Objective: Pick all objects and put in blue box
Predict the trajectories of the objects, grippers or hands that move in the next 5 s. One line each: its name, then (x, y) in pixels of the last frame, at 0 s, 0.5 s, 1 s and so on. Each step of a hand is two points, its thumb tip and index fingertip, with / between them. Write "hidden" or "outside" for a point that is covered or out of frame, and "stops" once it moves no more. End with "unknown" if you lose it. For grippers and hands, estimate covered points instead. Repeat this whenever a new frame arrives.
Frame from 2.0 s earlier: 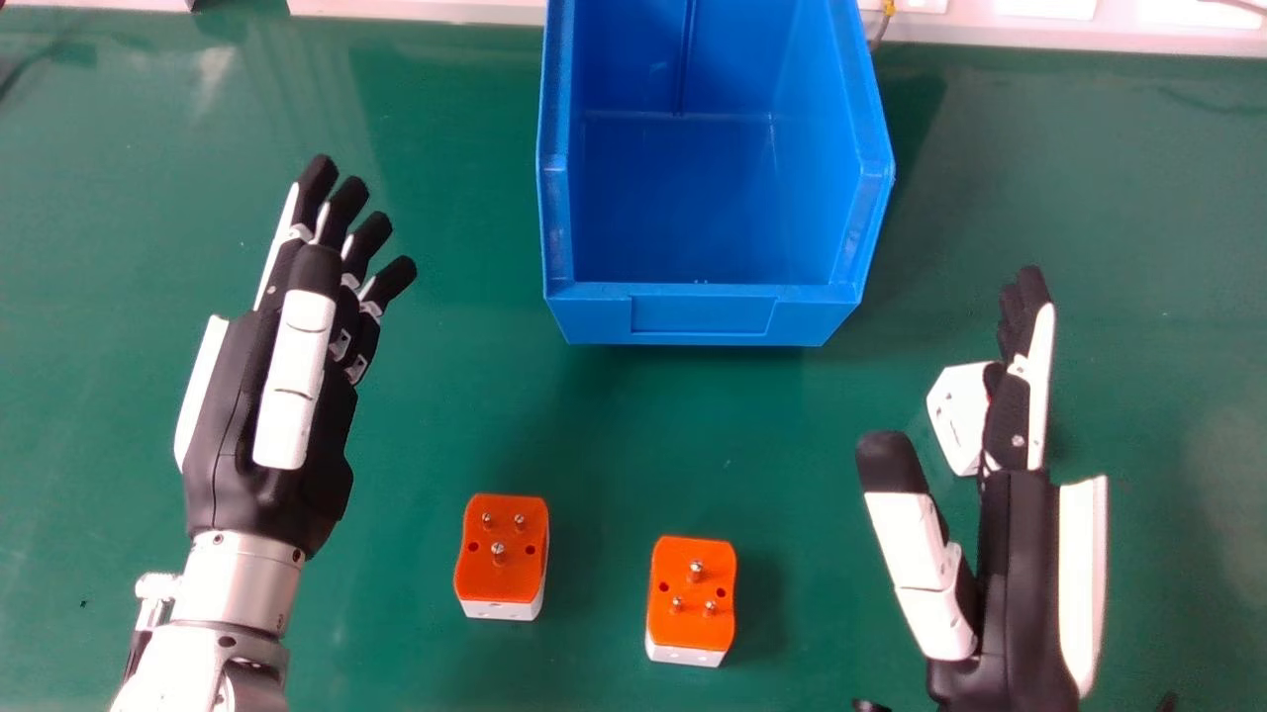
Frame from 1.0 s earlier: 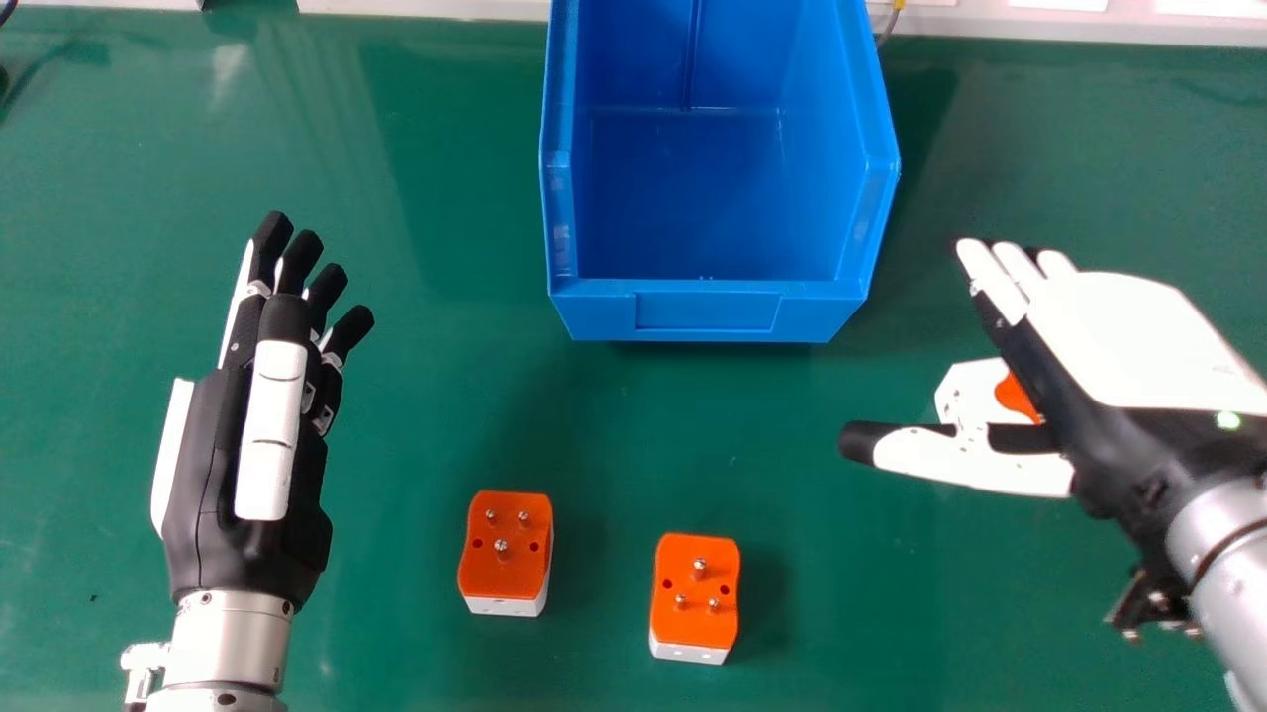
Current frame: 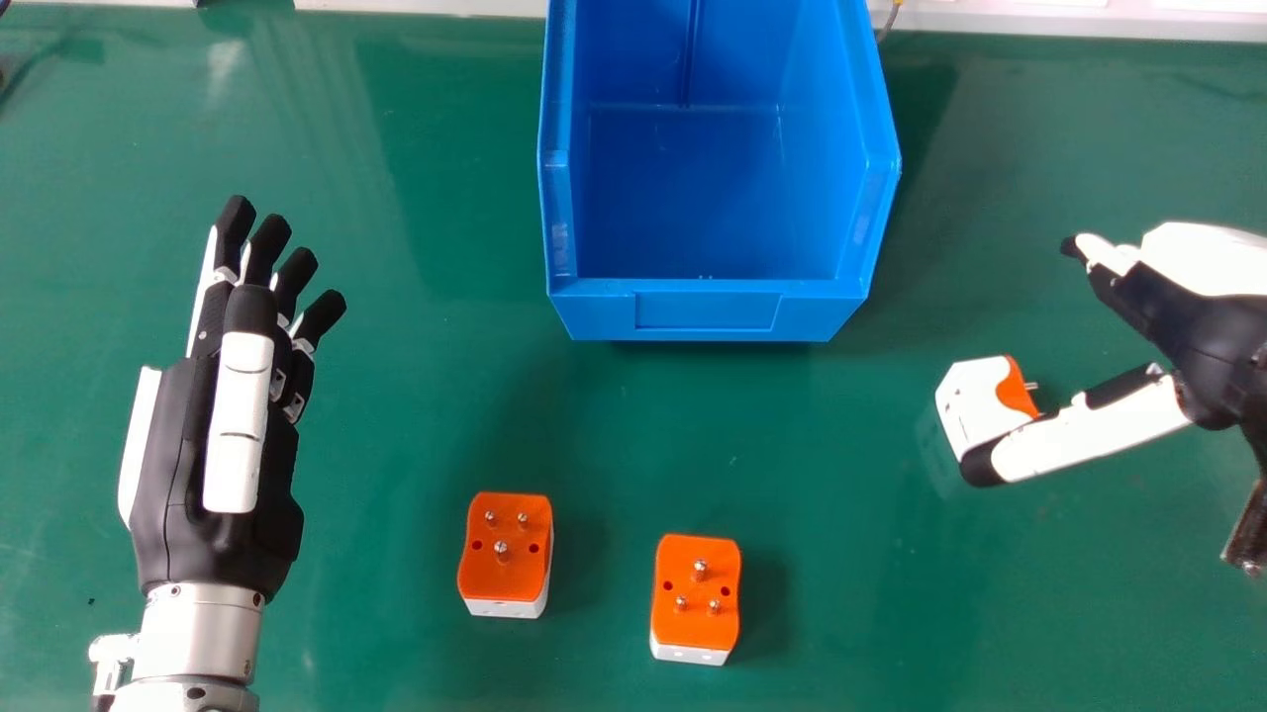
left robot hand: (253, 297)/(240, 204) (253, 297)/(237, 208) (248, 298)/(233, 207) (244, 297)/(228, 206) (239, 295)/(223, 204) (235, 295)/(220, 204) (231, 295)/(217, 205) (229, 295)/(214, 206) stops
right robot hand: (970, 469)/(1069, 245) (968, 497)/(1040, 253) (979, 515)/(1028, 253) (963, 521)/(1004, 261) (947, 527)/(979, 269) (933, 532)/(960, 286) (941, 536)/(972, 301) (957, 545)/(979, 309) (964, 551)/(965, 309) (967, 548)/(957, 314) (969, 544)/(949, 319)

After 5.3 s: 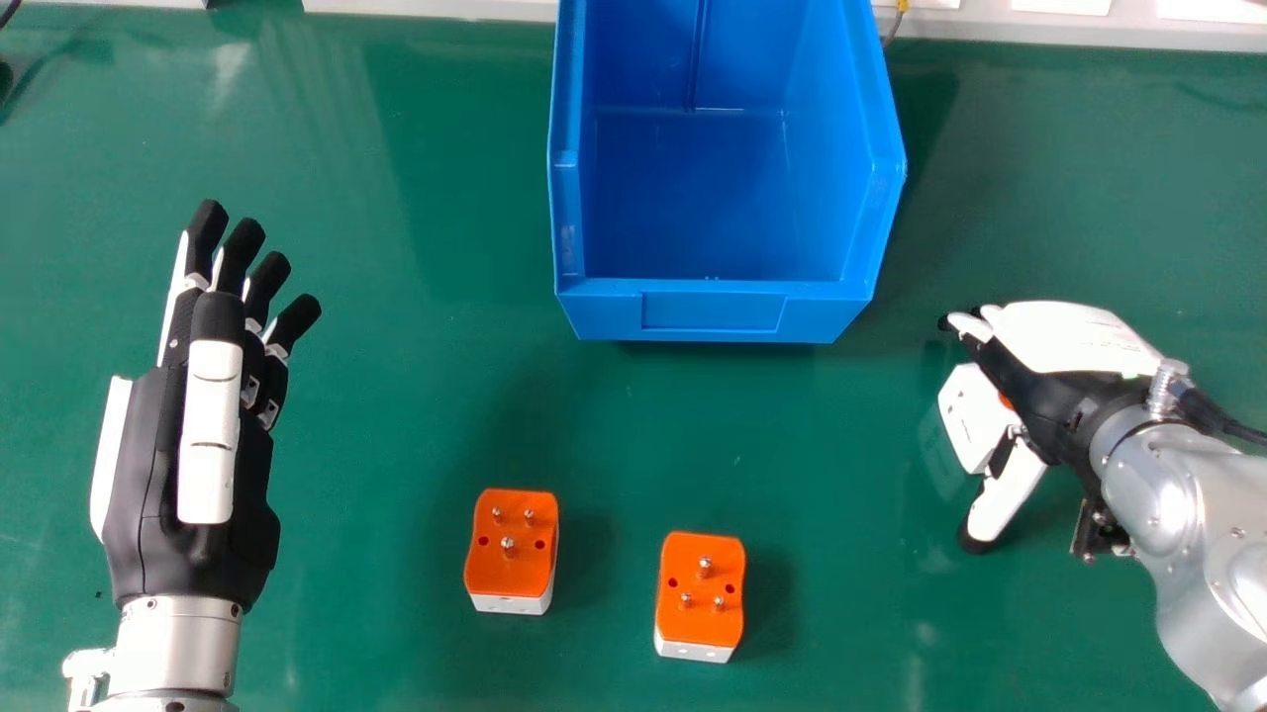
white and orange plug adapter: (992, 413) (992, 413) (986, 413) (980, 418) (978, 425) (972, 424) (964, 388) (959, 324) (951, 280) (936, 258) (920, 242)
right robot hand: (970, 542)/(944, 322) (969, 537)/(965, 313) (965, 527)/(979, 337) (962, 518)/(980, 361) (961, 511)/(980, 370) (958, 501)/(977, 370) (948, 466)/(970, 333) (936, 408)/(964, 264) (926, 373)/(954, 212) (908, 357)/(934, 185) (892, 345)/(915, 164)

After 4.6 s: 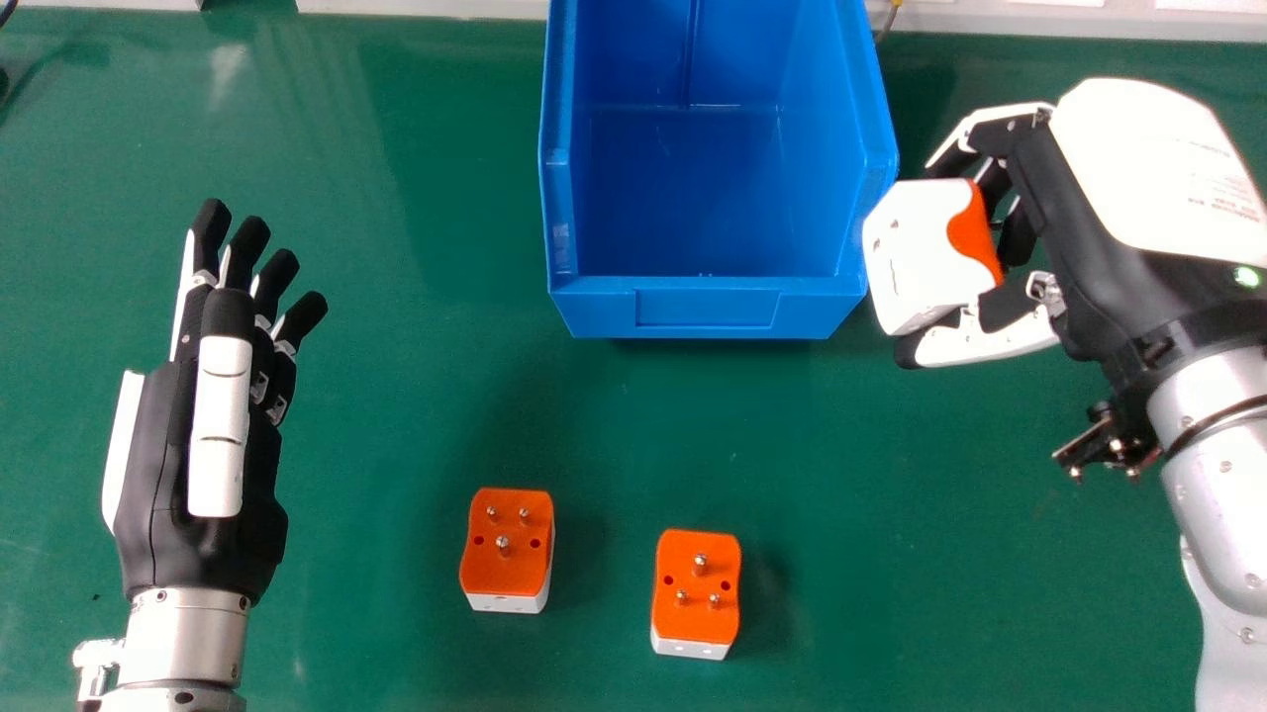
white and orange plug adapter: (932, 253) (917, 239) (890, 219) (815, 202) (740, 124) (702, 94) (719, 135) (737, 176) (683, 188) stops
left robot hand: (228, 299)/(214, 206) (232, 299)/(218, 208) (254, 301)/(234, 208) (287, 309)/(260, 217) (287, 309)/(262, 216) (288, 309)/(264, 215) (291, 309)/(264, 215) (294, 309)/(265, 214) (299, 309)/(269, 218) (297, 311)/(265, 222) (295, 314)/(265, 227)
right robot hand: (905, 354)/(930, 180) (889, 342)/(911, 160) (860, 321)/(879, 138) (789, 301)/(804, 120) (728, 223)/(738, 45) (706, 185)/(703, 18) (742, 208)/(714, 62) (779, 231)/(724, 106) (770, 214)/(679, 22) (725, 222)/(725, 0) (721, 411)/(768, 57)

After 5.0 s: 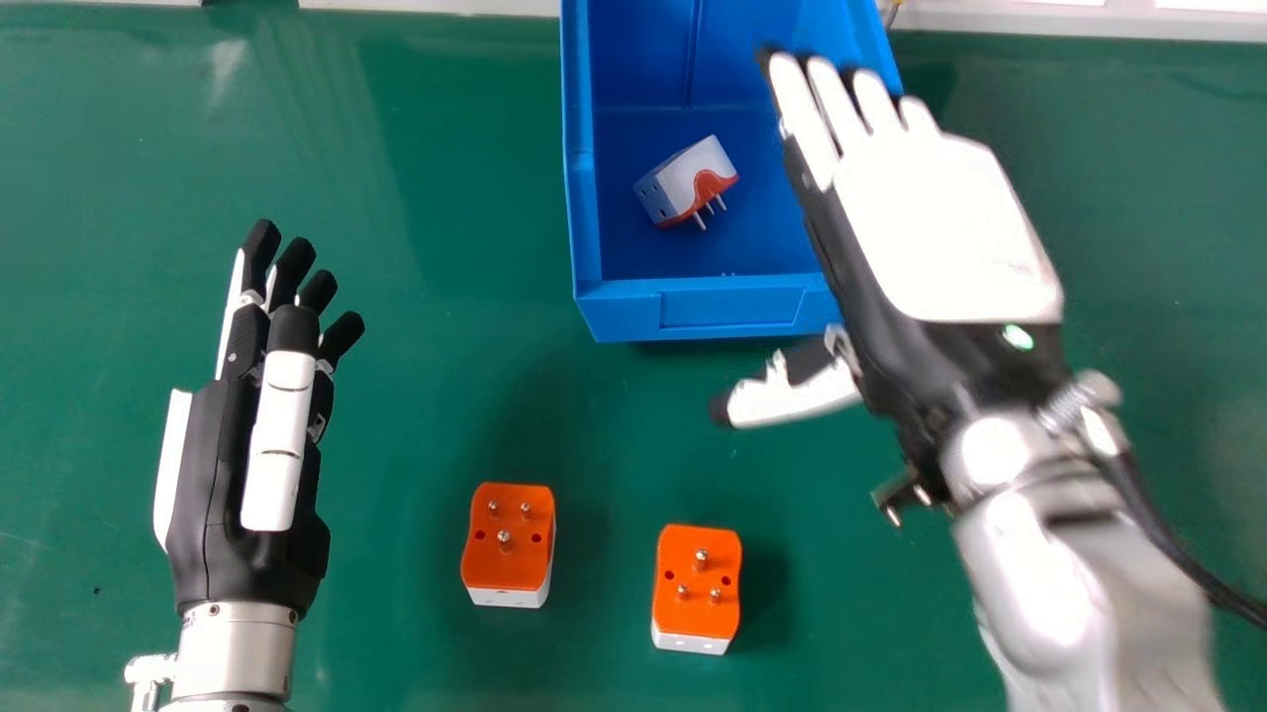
left robot hand: (295, 314)/(265, 227) (288, 308)/(258, 216) (283, 306)/(254, 210) (283, 309)/(255, 211) (280, 311)/(249, 212) (278, 303)/(247, 205) (269, 299)/(240, 204) stops
right robot hand: (721, 411)/(768, 57) (785, 599)/(709, 259) (803, 710)/(655, 404) (750, 710)/(611, 464) (732, 710)/(600, 497) (753, 710)/(641, 510) (738, 710)/(637, 553) (720, 710)/(624, 568) (704, 710)/(612, 562) (688, 710)/(601, 552) (669, 702)/(596, 560)

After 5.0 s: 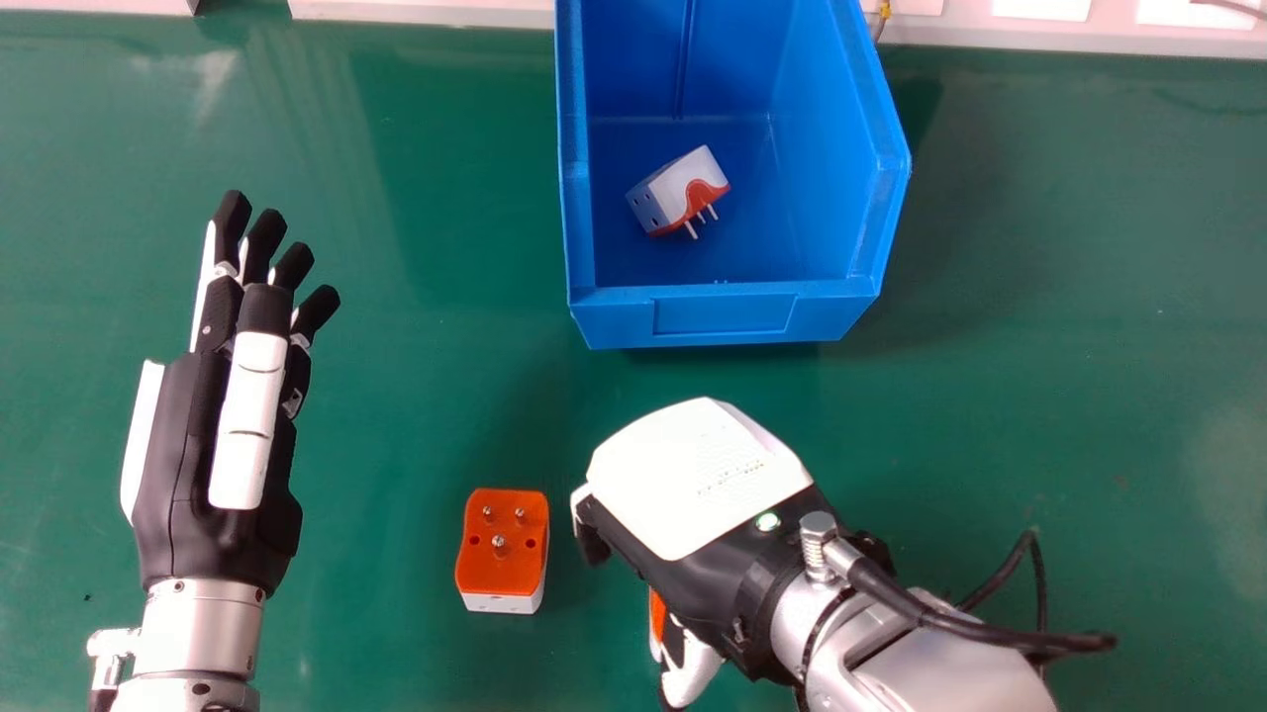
right robot hand: (669, 702)/(596, 560) (659, 702)/(602, 585) (645, 659)/(600, 558) (698, 666)/(642, 549) (741, 677)/(672, 534) (746, 702)/(656, 491) (745, 710)/(643, 452) (732, 710)/(629, 465) (721, 710)/(624, 509) (721, 710)/(630, 516) (702, 710)/(614, 506)

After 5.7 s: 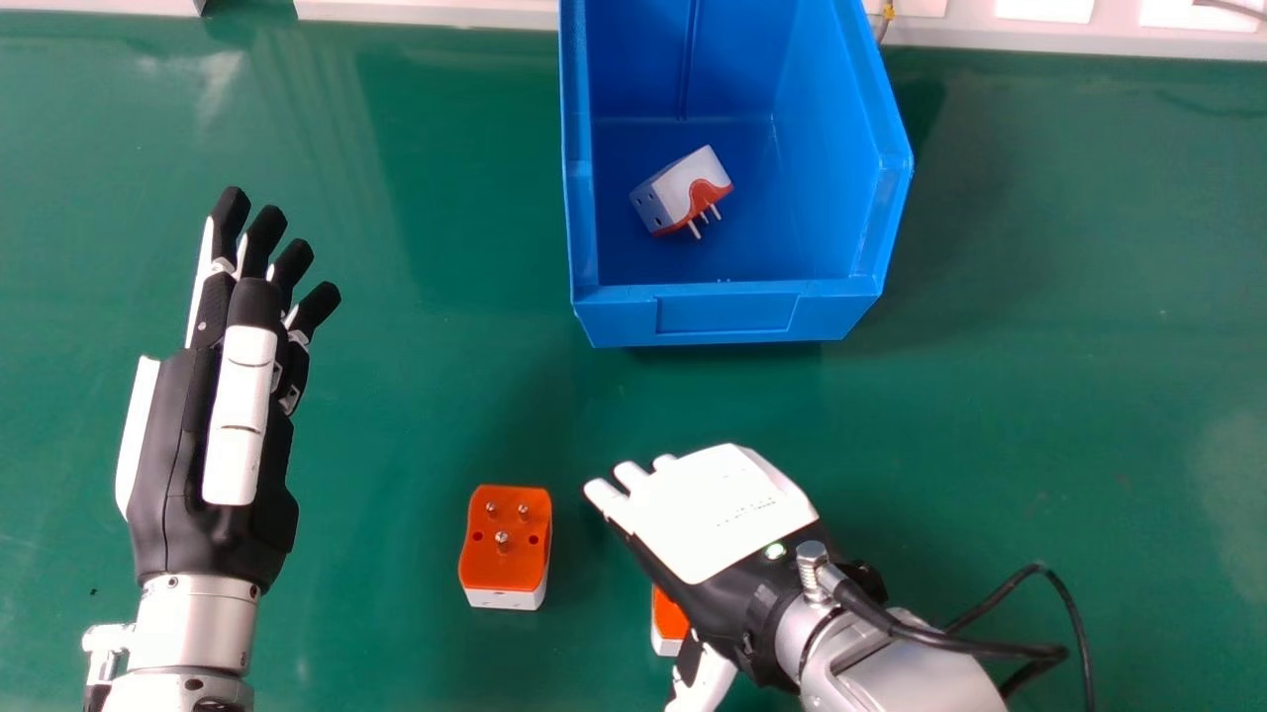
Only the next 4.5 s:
white and orange plug adapter: (693, 597) (703, 597) (701, 607) (710, 551) (719, 494) (729, 415) (740, 335) (748, 261) (749, 208) (750, 156)
left robot hand: (255, 289)/(234, 196) (253, 289)/(232, 194) (255, 289)/(236, 194) (259, 288)/(236, 194) (263, 287)/(236, 194) (268, 290)/(239, 195) (273, 292)/(243, 197) (278, 296)/(246, 199) (283, 302)/(249, 203) (287, 309)/(251, 208)
right robot hand: (675, 710)/(592, 492) (689, 692)/(626, 530) (697, 700)/(641, 560) (703, 648)/(653, 505) (709, 595)/(665, 451) (703, 517)/(677, 357) (697, 439)/(689, 263) (696, 363)/(700, 180) (709, 301)/(704, 143) (723, 239)/(709, 105)

